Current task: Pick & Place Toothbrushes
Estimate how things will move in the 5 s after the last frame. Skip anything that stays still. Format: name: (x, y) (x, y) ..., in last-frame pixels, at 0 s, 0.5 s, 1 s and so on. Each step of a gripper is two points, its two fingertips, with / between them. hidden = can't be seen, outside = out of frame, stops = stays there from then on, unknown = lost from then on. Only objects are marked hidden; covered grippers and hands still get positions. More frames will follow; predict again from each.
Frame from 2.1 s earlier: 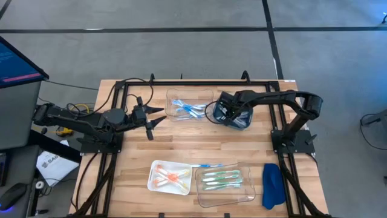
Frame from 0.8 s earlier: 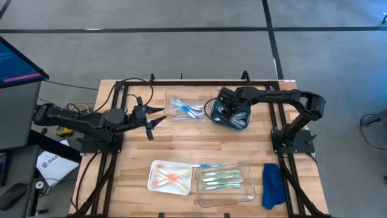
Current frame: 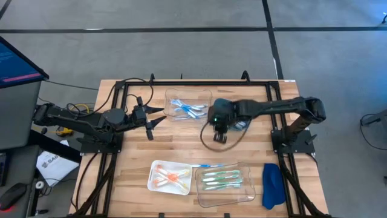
robot's right gripper: (216, 127)/(217, 124) (203, 159)/(203, 159) (198, 167)/(198, 167) (196, 162)/(196, 162) (202, 161)/(202, 161) (205, 163)/(205, 163) (201, 172)/(201, 172) (203, 169)/(203, 169) (203, 167)/(203, 167) (203, 159)/(203, 159) (206, 157)/(206, 157)

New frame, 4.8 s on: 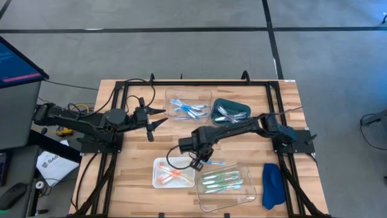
robot's right gripper: (206, 158)/(206, 158) (208, 160)/(208, 160) (203, 159)/(203, 159) (204, 154)/(204, 154) (208, 159)/(208, 158) (199, 164)/(201, 160) (195, 166)/(196, 161) (196, 166)/(197, 162) (194, 166)/(195, 162) (200, 159)/(202, 155) (206, 157)/(207, 152)

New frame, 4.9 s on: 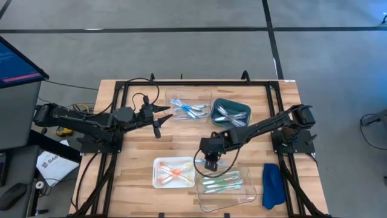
blue and white toothbrush: (209, 162) (209, 162) (209, 162) (209, 162) (207, 159) (209, 157) (197, 140) (193, 130) (192, 128) (192, 134) (191, 134)
robot's left gripper: (171, 108)/(173, 114) (171, 109)/(173, 115) (171, 109)/(173, 115) (172, 109)/(174, 116) (172, 109)/(174, 116) (172, 109)/(174, 116) (173, 117)/(174, 125) (174, 127)/(175, 132) (183, 125)/(184, 129) (185, 118)/(186, 123) (184, 118)/(184, 120)
robot's right gripper: (204, 156)/(205, 152) (209, 162)/(210, 155) (209, 164)/(211, 156) (213, 164)/(214, 157) (217, 163)/(217, 162) (220, 160)/(220, 160) (211, 149)/(211, 149) (198, 135)/(198, 135) (196, 133)/(196, 133) (195, 138)/(195, 138) (195, 136)/(195, 136)

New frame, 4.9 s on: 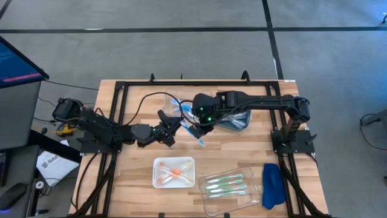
blue and white toothbrush: (192, 133) (188, 135) (183, 136) (175, 134) (158, 127) (176, 125) (177, 125) (177, 125) (178, 125) (179, 123) (181, 117)
robot's left gripper: (184, 118)/(185, 121) (183, 119)/(183, 120) (184, 122)/(184, 123) (181, 131)/(181, 132) (172, 131)/(172, 132) (184, 131)/(183, 132) (185, 131)/(185, 131) stops
robot's right gripper: (195, 136)/(195, 136) (189, 129)/(190, 128) (188, 105)/(191, 94) (191, 115)/(194, 102) (192, 109)/(196, 98) (185, 126)/(187, 113) (185, 132)/(186, 119) (179, 136)/(181, 123) (179, 134)/(180, 123) (179, 130)/(179, 124) (179, 127)/(179, 126)

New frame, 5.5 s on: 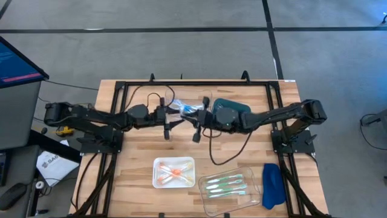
blue and white toothbrush: (182, 111) (181, 91) (178, 97) (185, 105) (185, 107) stops
robot's left gripper: (185, 113)/(186, 120) (166, 104)/(168, 113) (161, 107)/(163, 115) (161, 107)/(163, 115) (161, 107)/(163, 115) (161, 107)/(163, 115) (161, 107)/(163, 115) (161, 107)/(163, 115) (161, 107)/(163, 115) (163, 109)/(165, 117) (170, 115)/(170, 122)
robot's right gripper: (181, 117)/(181, 117) (184, 97)/(184, 97) (185, 100)/(185, 100) (192, 105)/(192, 104) (190, 105)/(190, 105) (191, 108)/(191, 108) (192, 110)/(192, 106) (196, 106)/(195, 97) (205, 100)/(206, 90) (215, 128)/(215, 117) (227, 154)/(226, 145)

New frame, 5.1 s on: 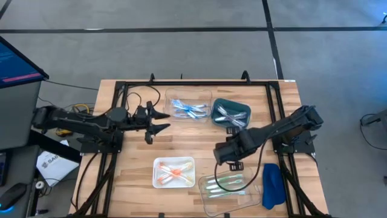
white tray of orange toothbrushes: (174, 173) (174, 173) (174, 173) (174, 173) (174, 173) (174, 175) (175, 179) (177, 181) (178, 185) (178, 188) (178, 191)
robot's left gripper: (170, 116)/(170, 124) (182, 135)/(182, 136) (181, 146)/(181, 146) (174, 150)/(174, 150) (171, 150)/(171, 150) (170, 157)/(170, 157) (175, 162)/(175, 162) (178, 164)/(178, 164) (179, 166)/(179, 166) (182, 176)/(182, 176) (188, 163)/(188, 163)
robot's right gripper: (229, 152)/(228, 145) (234, 153)/(234, 153) (233, 160)/(233, 160) (237, 167)/(237, 167) (236, 174)/(236, 174) (236, 176)/(236, 176) (235, 176)/(235, 176) (235, 177)/(235, 177) (235, 177)/(235, 177) (234, 178)/(234, 178) (232, 171)/(232, 171)

